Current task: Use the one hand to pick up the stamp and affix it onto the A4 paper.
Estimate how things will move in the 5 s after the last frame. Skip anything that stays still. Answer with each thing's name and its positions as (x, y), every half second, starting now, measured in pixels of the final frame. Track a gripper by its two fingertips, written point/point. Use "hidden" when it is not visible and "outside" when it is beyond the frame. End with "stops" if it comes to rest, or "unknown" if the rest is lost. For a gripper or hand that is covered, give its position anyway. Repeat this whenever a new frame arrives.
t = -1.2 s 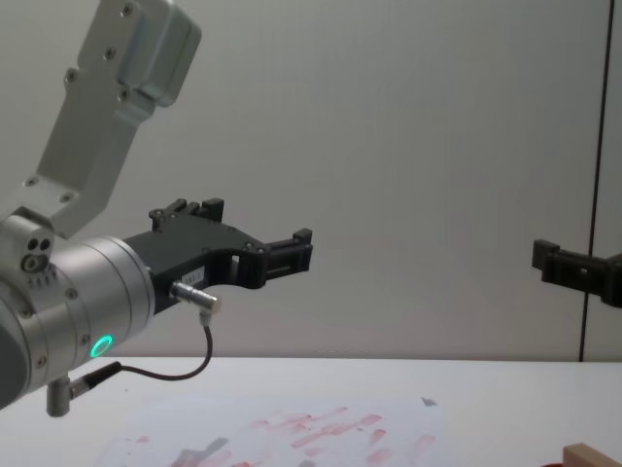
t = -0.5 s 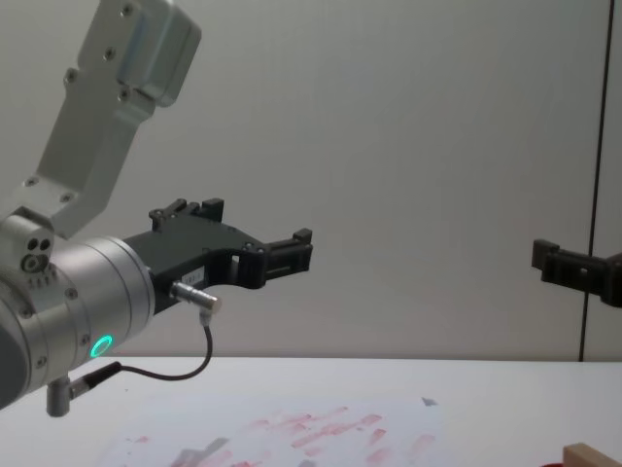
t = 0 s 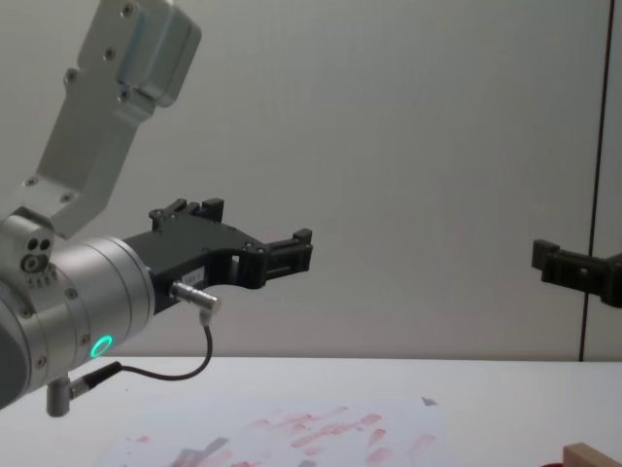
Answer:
wooden block stamp: (593, 463) (593, 463) (593, 463) (593, 463) (593, 463) (593, 463) (593, 463) (587, 451) (577, 431) (568, 411) (500, 427)
right gripper: (541, 254)/(620, 238) (599, 315)/(620, 296) outside (598, 465)/(620, 438) (570, 465)/(620, 436) (568, 465)/(619, 443) (575, 465)/(616, 452) (572, 453)/(607, 442) (563, 430)/(594, 419) (554, 408)/(581, 397) (487, 426)/(513, 414)

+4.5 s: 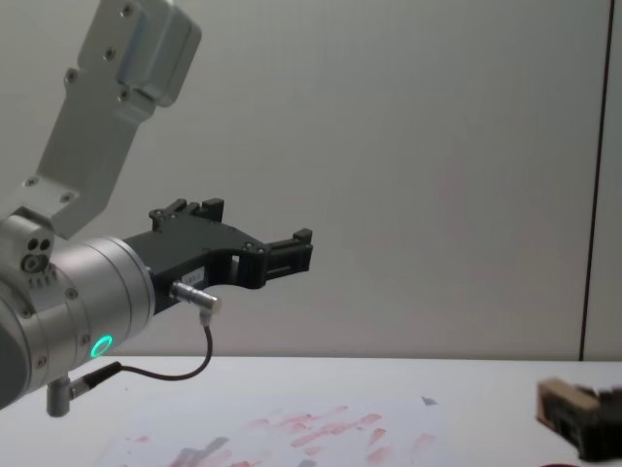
wooden block stamp: (568, 411) (500, 427) (432, 443) (382, 457) (365, 456) (383, 341) (446, 339) (519, 372) (579, 406) (585, 442) (579, 461)
white paper with red marks: (282, 439) (282, 439) (282, 439) (275, 439) (262, 436) stops
right gripper: (554, 408)/(581, 397) (487, 426)/(513, 414) (419, 444)/(445, 431) (370, 461)/(396, 448) (354, 461)/(381, 448) (371, 343)/(399, 333) (434, 338)/(463, 330) (506, 369)/(537, 361) (565, 403)/(597, 395) (567, 441)/(601, 430) (552, 458)/(599, 439)

